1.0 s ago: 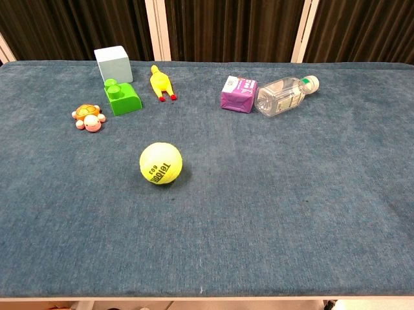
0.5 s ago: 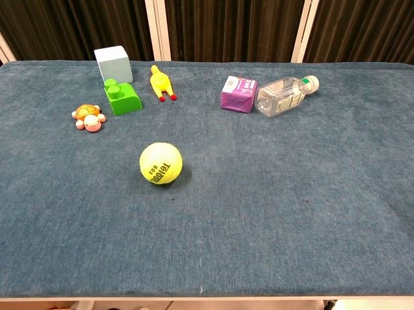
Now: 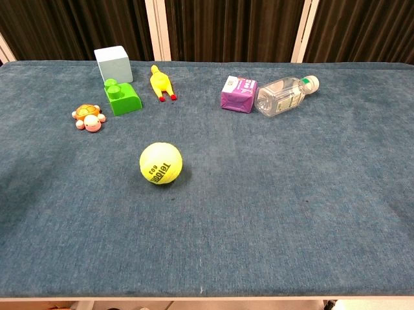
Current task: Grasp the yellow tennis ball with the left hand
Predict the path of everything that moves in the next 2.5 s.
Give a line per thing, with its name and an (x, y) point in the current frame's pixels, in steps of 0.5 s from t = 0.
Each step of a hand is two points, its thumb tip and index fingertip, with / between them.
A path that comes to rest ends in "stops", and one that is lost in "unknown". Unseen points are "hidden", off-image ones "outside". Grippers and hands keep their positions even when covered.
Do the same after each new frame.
yellow tennis ball: (161, 163) (161, 163) (161, 163) (161, 163) (154, 164) (121, 102)
left robot hand: outside (70, 170)/(109, 87) (133, 189)/(175, 108) (161, 193)/(202, 123) (156, 187)/(179, 151) (125, 124)/(147, 94)

